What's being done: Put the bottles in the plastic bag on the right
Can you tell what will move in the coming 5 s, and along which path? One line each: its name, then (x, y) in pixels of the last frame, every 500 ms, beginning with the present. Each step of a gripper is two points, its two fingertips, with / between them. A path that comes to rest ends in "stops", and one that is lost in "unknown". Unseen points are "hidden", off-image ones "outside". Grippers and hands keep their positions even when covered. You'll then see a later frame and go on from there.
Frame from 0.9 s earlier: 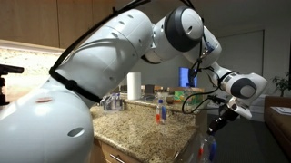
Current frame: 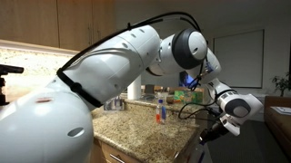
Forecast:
clear water bottle with blue cap: (161, 113) (161, 113) (161, 113) (161, 113) (161, 113) (161, 113) (161, 113) (161, 113) (162, 112) (178, 110) (211, 124)
gripper: (199, 143)/(202, 143) (194, 128)/(200, 128) (181, 95)/(185, 94) (164, 85)/(165, 84) (162, 91)/(160, 89) (162, 99)/(158, 96) (162, 103)/(158, 100) (163, 104)/(160, 102) (164, 104)/(162, 103) (182, 96)/(180, 95) (219, 106)/(217, 105)

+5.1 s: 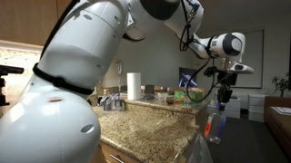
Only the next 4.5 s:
clear water bottle with blue cap: (215, 125) (205, 145) (199, 157) (197, 158) hidden hidden hidden hidden hidden hidden
gripper: (222, 110)/(220, 109) (212, 140)/(213, 140) (205, 147)/(207, 147) (202, 148)/(204, 148) (201, 142)/(206, 141) (197, 125)/(201, 124) (186, 93)/(186, 94) (161, 73)/(160, 73) (147, 65)/(141, 66) (138, 70)/(128, 69)

